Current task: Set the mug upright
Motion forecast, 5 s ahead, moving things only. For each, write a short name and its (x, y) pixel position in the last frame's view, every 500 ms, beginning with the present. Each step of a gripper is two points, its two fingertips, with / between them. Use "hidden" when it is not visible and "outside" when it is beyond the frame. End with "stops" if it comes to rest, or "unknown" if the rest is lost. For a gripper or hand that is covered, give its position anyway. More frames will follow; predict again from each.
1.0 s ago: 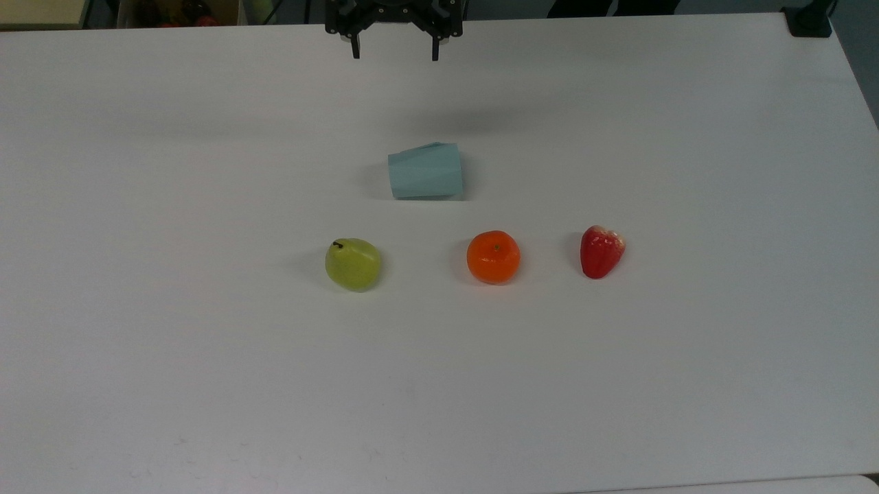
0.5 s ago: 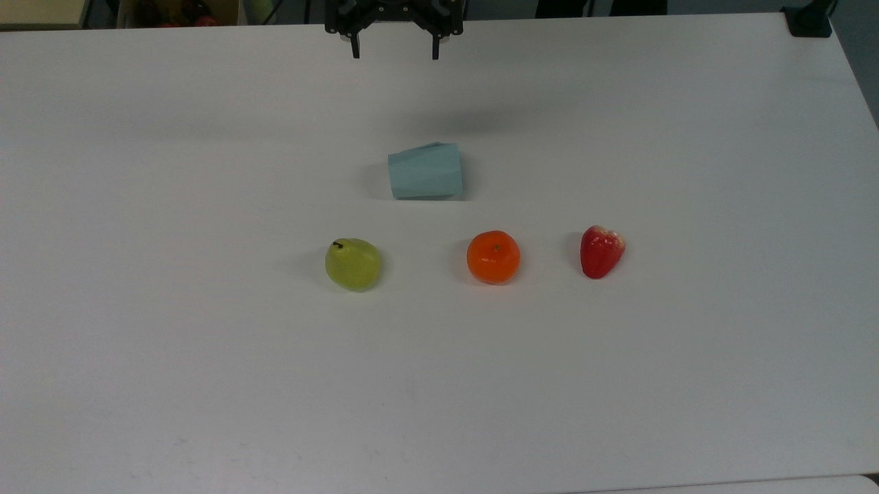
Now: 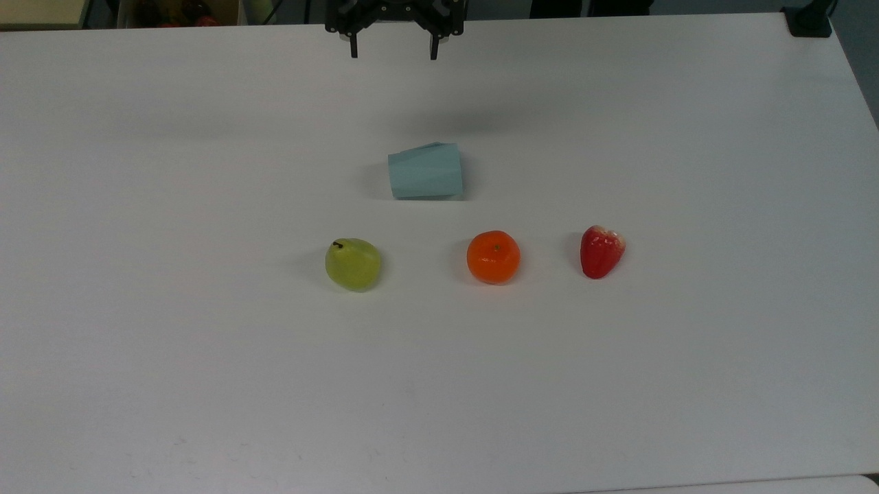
teal faceted mug: (426, 172) (426, 172) (426, 172) (426, 172) (426, 172) (420, 172) (413, 157) (422, 142) (458, 172) stops
gripper: (359, 54)/(428, 55) (400, 47)/(462, 60) (436, 74)/(480, 98) (440, 112)/(476, 136) (435, 134)/(465, 161) (412, 151)/(427, 165) (398, 147)/(401, 150) (407, 132)/(412, 134) (435, 178)/(441, 178) (436, 181)/(446, 179) (412, 165)/(465, 156)

